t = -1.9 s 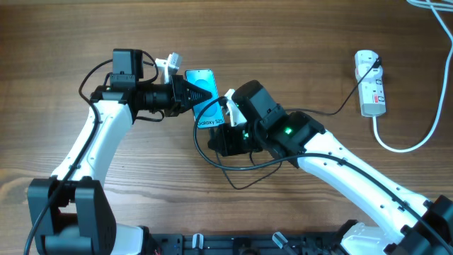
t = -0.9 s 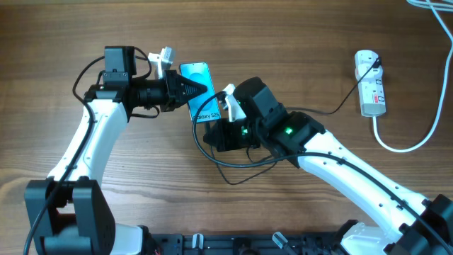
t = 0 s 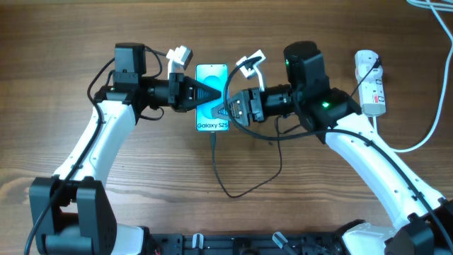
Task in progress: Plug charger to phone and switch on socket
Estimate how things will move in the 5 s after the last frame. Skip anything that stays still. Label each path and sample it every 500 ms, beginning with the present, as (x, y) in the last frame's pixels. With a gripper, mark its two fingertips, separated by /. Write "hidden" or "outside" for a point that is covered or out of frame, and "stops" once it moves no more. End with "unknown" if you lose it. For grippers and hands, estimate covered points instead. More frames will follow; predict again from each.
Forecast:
blue Galaxy S25 phone: (212, 98) (212, 94) (218, 98) (226, 108) (217, 120) (209, 121) (205, 122) stops
robot's left gripper: (219, 95)/(219, 95) (219, 90)/(218, 90) (219, 89)/(218, 86) (171, 71)/(169, 64) (166, 70)/(165, 63) stops
robot's right gripper: (213, 112)/(220, 109) (217, 108)/(219, 108) (216, 111)/(216, 111) (232, 119)/(233, 119) (223, 131)/(223, 131) (217, 129)/(218, 129) (209, 133)/(211, 133) (207, 132)/(213, 133) (202, 126)/(217, 128) (200, 125)/(219, 127) (203, 121)/(228, 128)

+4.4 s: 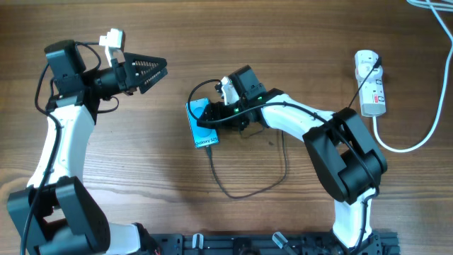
robot's right gripper: (200, 125)/(219, 127) (201, 119)/(227, 125) (204, 128)/(228, 135) (181, 154)/(205, 156) (218, 129)/(249, 128) (276, 99)/(316, 98) (352, 81)/(390, 97) (401, 90)/(430, 115) (380, 90)/(403, 115) (384, 80)/(405, 105) (383, 82)/(404, 106)

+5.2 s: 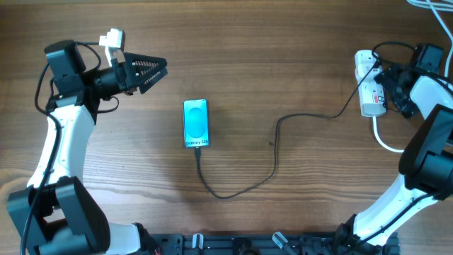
robot's left gripper: (166, 70)/(165, 63) (166, 70)/(165, 63) (166, 70)/(165, 63) (166, 70)/(165, 63) (166, 70)/(165, 63) (166, 70)/(165, 63) (166, 69)/(164, 63) (164, 78)/(192, 77) (148, 141)/(175, 136) (139, 141)/(168, 139) (133, 135)/(164, 136)
robot's right gripper: (382, 82)/(403, 106) (378, 82)/(398, 107) (379, 88)/(401, 111) (371, 91)/(401, 108) (376, 83)/(406, 99) (379, 76)/(409, 92) stops

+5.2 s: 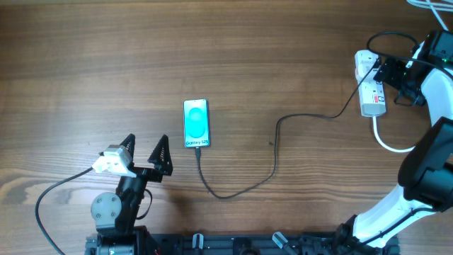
robot's right gripper: (379, 76)/(410, 92) (388, 66)/(420, 83) (452, 29)/outside (349, 75)/(392, 81) (321, 159)/(355, 165) (318, 170)/(351, 176) (319, 168)/(352, 173) (345, 115)/(386, 117) (352, 120)/(395, 121) (334, 128)/(372, 130) (333, 128)/(370, 130)

